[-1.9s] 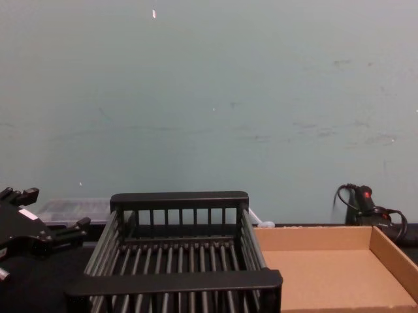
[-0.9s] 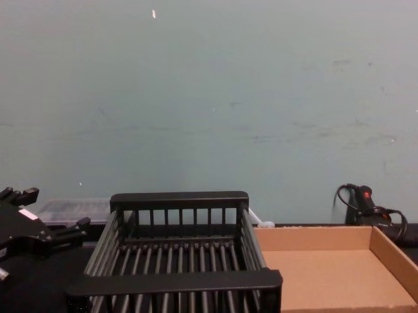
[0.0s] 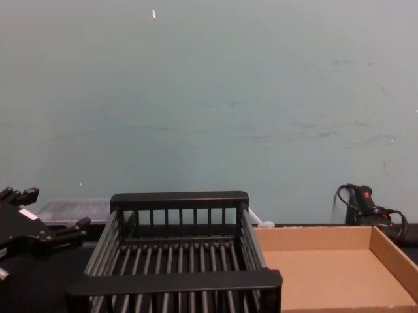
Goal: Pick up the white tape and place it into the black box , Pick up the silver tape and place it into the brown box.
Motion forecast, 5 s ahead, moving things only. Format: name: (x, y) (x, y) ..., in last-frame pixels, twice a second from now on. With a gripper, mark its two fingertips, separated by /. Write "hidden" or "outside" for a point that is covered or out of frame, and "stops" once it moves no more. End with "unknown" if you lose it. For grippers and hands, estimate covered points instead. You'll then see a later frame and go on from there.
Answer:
white tape roll: hidden hidden hidden hidden hidden hidden (402, 312) (402, 298) (379, 272) (342, 248) (301, 234)
right gripper: outside outside outside outside outside outside outside outside (394, 253)/(398, 246) (353, 226)/(357, 220) (312, 213)/(318, 206)

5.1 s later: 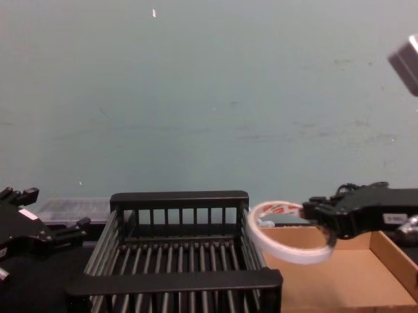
white tape roll: (292, 232) (268, 229) (245, 227) (230, 228) (223, 237) (218, 264) (213, 291) stops
right gripper: (304, 211)/(310, 204) (281, 209)/(287, 201) (258, 206)/(265, 199) (244, 207)/(250, 200) (236, 211)/(243, 203) (232, 213)/(245, 203) (229, 216)/(247, 202) (235, 215)/(261, 197) (242, 214)/(276, 191) (256, 214)/(296, 188) (296, 233)/(336, 204)

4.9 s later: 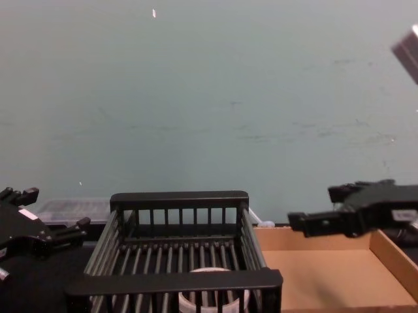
right gripper: (291, 221)/(330, 194) (318, 280)/(356, 244) (312, 312)/(351, 288) outside outside outside outside outside outside outside outside

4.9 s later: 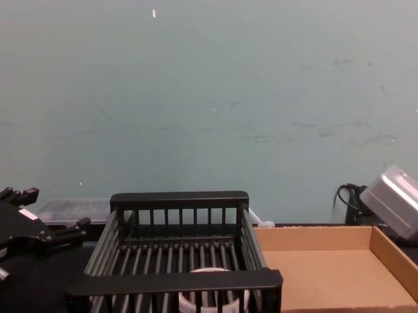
silver tape roll: hidden hidden hidden (344, 307) (354, 271) (355, 259) (355, 258) (355, 268) (354, 279) (353, 288) (353, 288)
right gripper: outside outside outside (342, 292)/(352, 283) (356, 254)/(366, 248) (357, 245)/(367, 239) (358, 243)/(368, 238) (356, 238)/(378, 229) (354, 233)/(389, 220) (353, 229)/(398, 213) outside

